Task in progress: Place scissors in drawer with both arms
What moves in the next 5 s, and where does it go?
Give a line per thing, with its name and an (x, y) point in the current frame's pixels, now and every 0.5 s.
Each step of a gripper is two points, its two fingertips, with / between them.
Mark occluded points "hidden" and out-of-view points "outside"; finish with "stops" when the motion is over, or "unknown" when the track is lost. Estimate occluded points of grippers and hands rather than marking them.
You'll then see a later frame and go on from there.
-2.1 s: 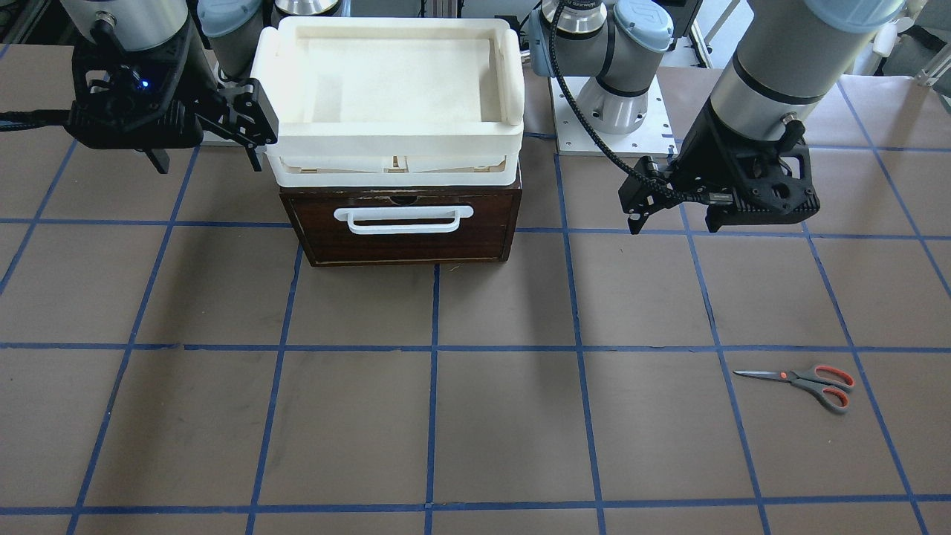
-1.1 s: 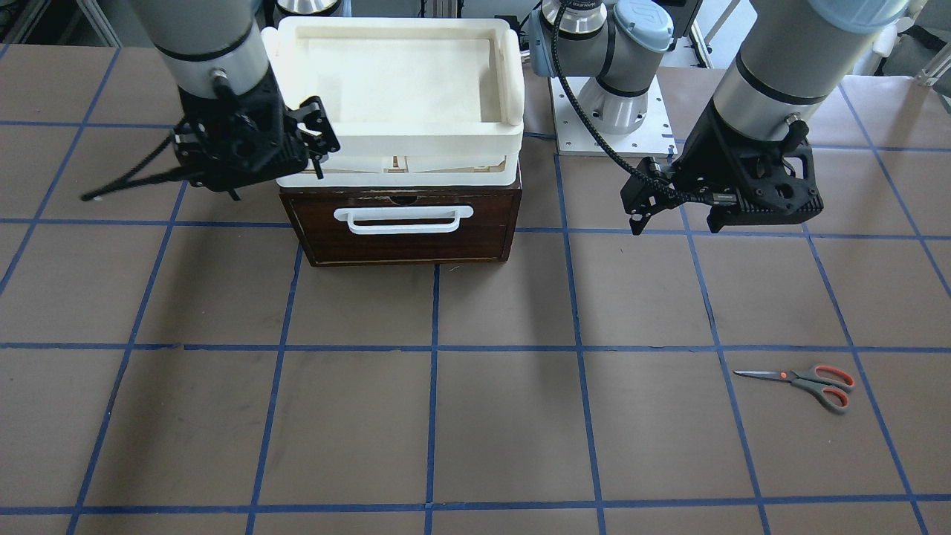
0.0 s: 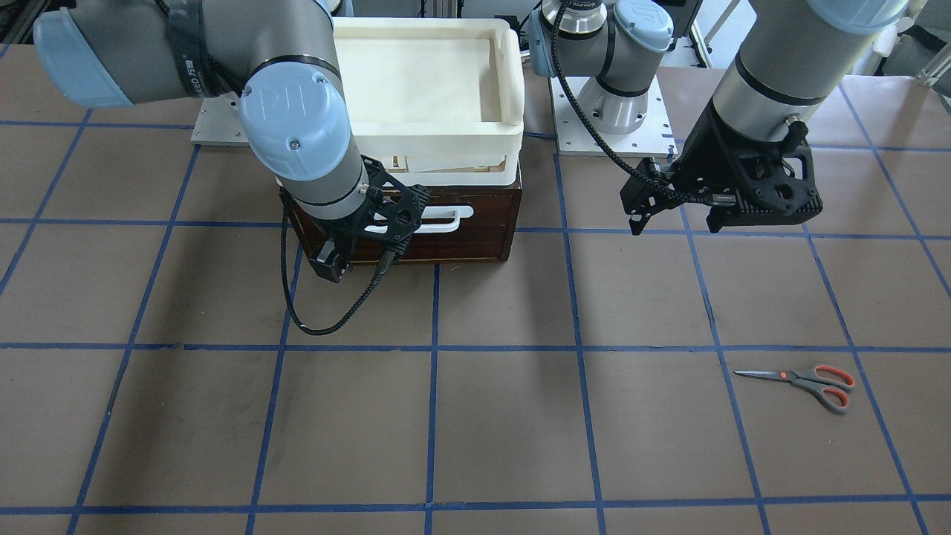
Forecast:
robot's left gripper: (705, 228)/(635, 230) (704, 228)/(633, 230) (704, 227)/(634, 229) (706, 217)/(635, 219) (708, 217)/(637, 218) (712, 217)/(641, 219) (712, 218)/(640, 219) (736, 233)/(665, 230) (782, 285)/(714, 263) (826, 329)/(773, 284) (824, 373)/(799, 318)
robot's right gripper: (375, 210)/(347, 265) (388, 231)/(376, 288) (405, 243)/(401, 299) (404, 230)/(407, 287) (396, 220)/(398, 277) (390, 233)/(394, 290) (393, 226)/(397, 283) stops

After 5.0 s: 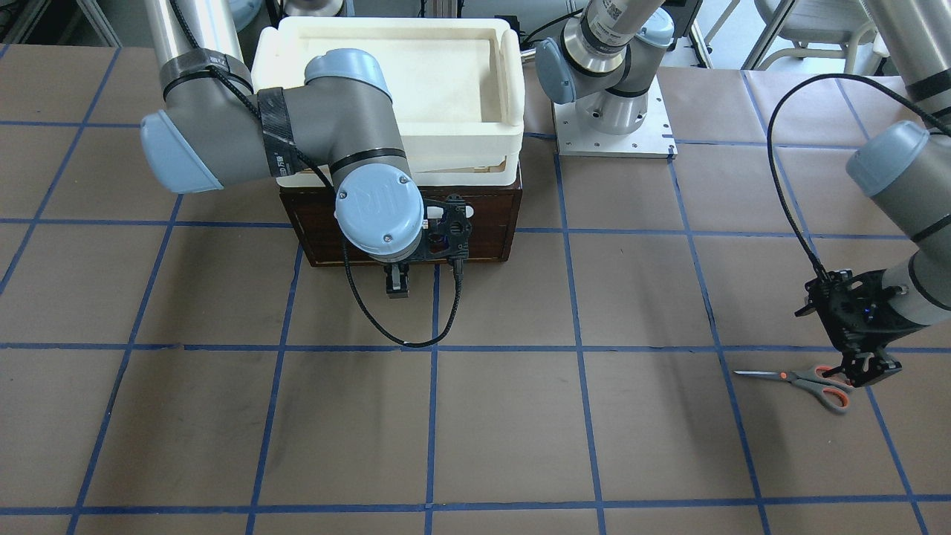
scissors with orange-grey handles: (807, 383) (807, 383) (807, 383) (807, 383) (807, 383) (807, 383) (809, 383) (812, 382) (819, 378) (838, 363) (829, 344)
wooden drawer with white handle: (403, 217) (403, 217) (403, 218) (403, 220) (403, 221) (403, 224) (403, 227) (403, 230) (403, 233) (404, 237) (404, 242)
robot's left gripper: (824, 372)/(799, 317) (827, 390)/(819, 338) (813, 393)/(809, 343) (806, 394)/(802, 346) (809, 396)/(803, 347) (809, 400)/(800, 353) (806, 395)/(800, 362) (805, 392)/(800, 369) (813, 389)/(809, 371) (833, 374)/(829, 356) (837, 353)/(830, 332)
robot's right gripper: (396, 220)/(398, 276) (396, 220)/(399, 276) (399, 229)/(402, 284) (400, 237)/(404, 292) (402, 246)/(406, 302) (404, 255)/(408, 311) (405, 264)/(410, 320) (406, 273)/(411, 330) (404, 282)/(410, 339) (406, 293)/(413, 351) (406, 301)/(414, 359)

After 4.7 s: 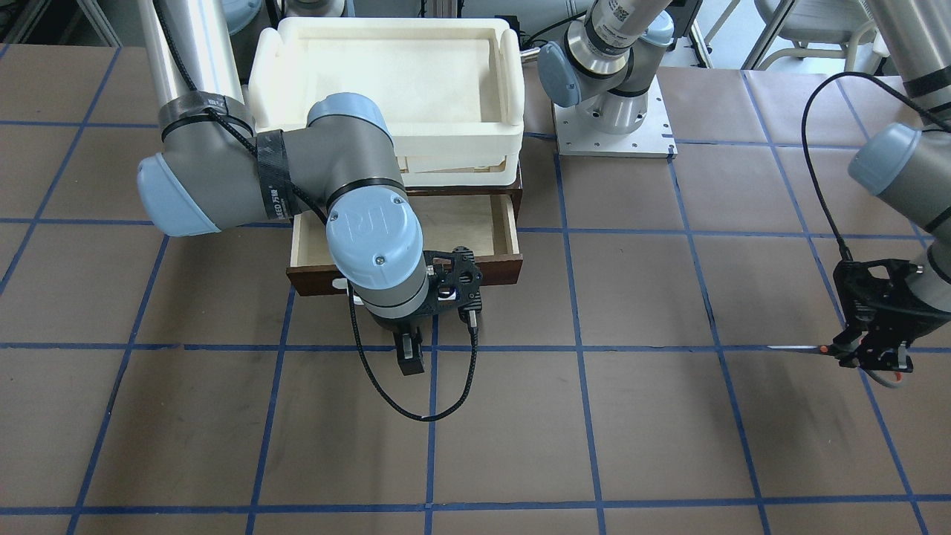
scissors with orange-grey handles: (846, 357) (817, 335) (744, 304) (697, 269) (672, 253) (652, 247) (636, 244) (608, 241) (579, 239) (548, 237) (502, 244)
wooden drawer with white handle: (404, 239) (404, 243) (404, 250) (404, 253) (405, 257) (406, 261) stops
robot's left gripper: (841, 364)/(835, 345) (819, 344)/(811, 323) (742, 313)/(733, 290) (691, 276)/(684, 253) (654, 254)/(648, 231) (642, 251)/(636, 229) (634, 250)/(628, 228) (617, 250)/(611, 227) (586, 244)/(579, 222) (548, 245)/(542, 223) (503, 252)/(497, 230)
robot's right gripper: (407, 297)/(414, 355) (405, 305)/(413, 363) (405, 319)/(412, 378) (402, 325)/(408, 385) (401, 334)/(408, 394) (403, 341)/(410, 401) (405, 346)/(412, 407) (398, 349)/(404, 411) (386, 350)/(391, 412) (355, 347)/(356, 413) (272, 267)/(259, 338)

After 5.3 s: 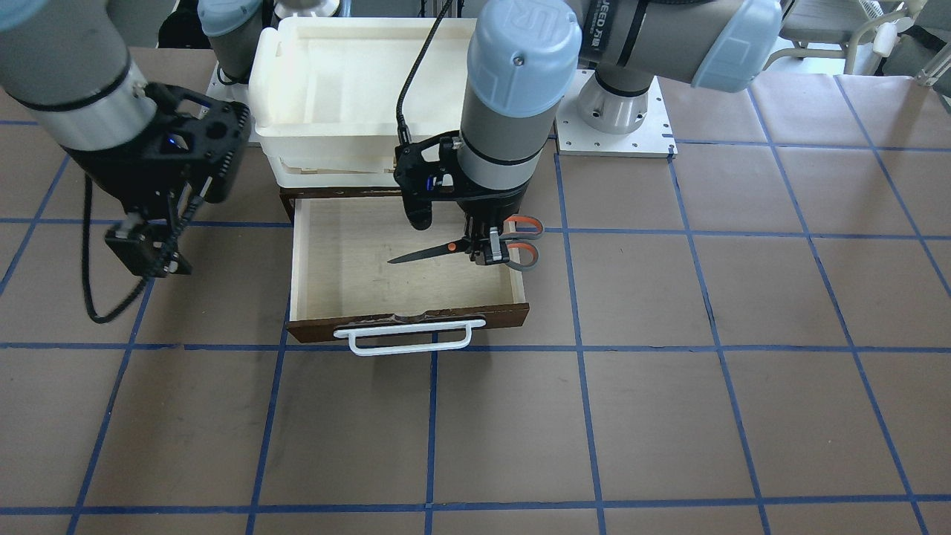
scissors with orange-grey handles: (477, 248) (439, 258) (429, 256) (422, 253) (417, 248) (412, 244) (411, 247) (411, 253) stops
robot's left gripper: (475, 257)/(470, 235) (437, 266)/(433, 245) (426, 264)/(423, 243) (420, 259)/(418, 239) (411, 252)/(409, 232) (407, 248)/(405, 228) (407, 256)/(403, 220) (408, 257)/(403, 210) (437, 260)/(424, 207) (543, 259)/(499, 207) (650, 243)/(580, 204)
robot's right gripper: (211, 201)/(187, 272) (139, 142)/(94, 210) (157, 138)/(83, 192) (168, 159)/(77, 184) (188, 174)/(97, 182) (194, 179)/(104, 182) (195, 179)/(106, 182) (199, 178)/(109, 182) (208, 177)/(119, 180) (209, 177)/(120, 181) (216, 176)/(127, 180)

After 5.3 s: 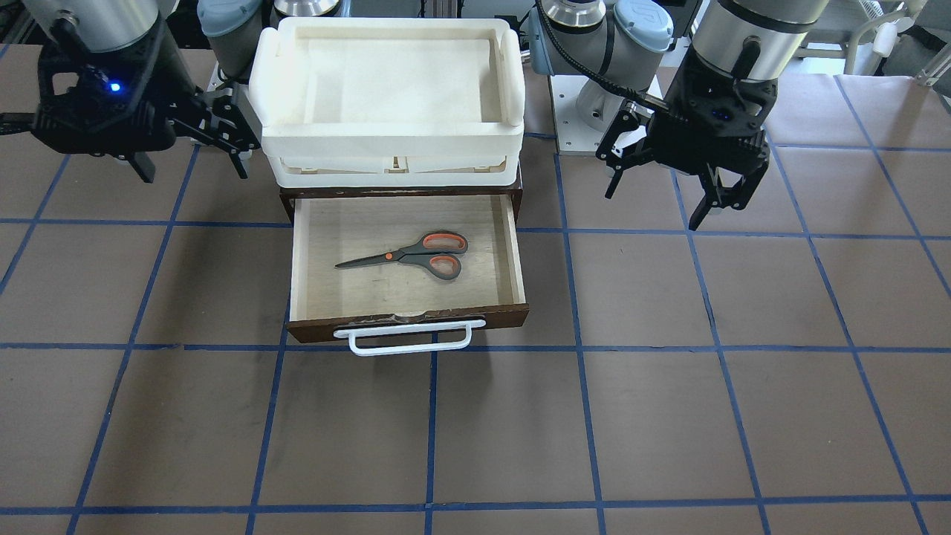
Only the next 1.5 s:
robot's left gripper: (685, 226)/(610, 198) (714, 200)/(637, 187) (722, 196)/(646, 188) (717, 191)/(646, 196)
robot's right gripper: (242, 174)/(154, 177) (274, 178)/(187, 181) stops

